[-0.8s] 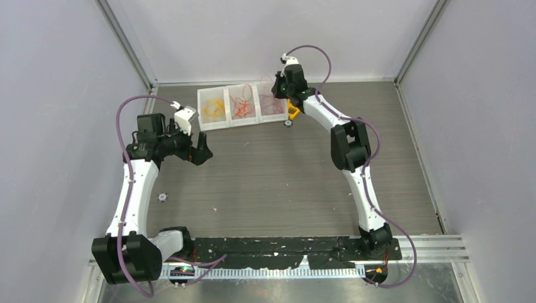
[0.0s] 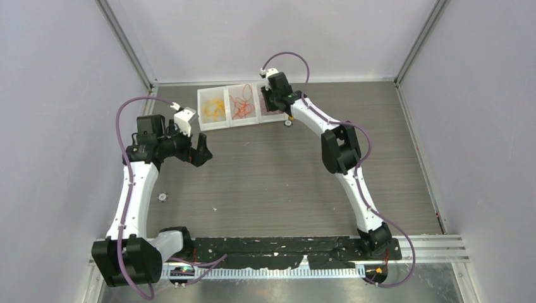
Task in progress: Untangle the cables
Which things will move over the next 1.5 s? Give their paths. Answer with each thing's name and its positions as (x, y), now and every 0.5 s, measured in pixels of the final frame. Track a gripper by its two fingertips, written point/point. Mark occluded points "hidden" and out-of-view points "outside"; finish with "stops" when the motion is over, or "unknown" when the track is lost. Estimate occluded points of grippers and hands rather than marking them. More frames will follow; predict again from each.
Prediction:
robot's left gripper: (193, 144)/(212, 155) (189, 144)/(210, 153) (175, 129)/(198, 134) (186, 140)/(209, 147)
robot's right gripper: (267, 106)/(271, 105) (260, 102)/(277, 93) (293, 89)/(312, 81) (343, 137)/(365, 135)

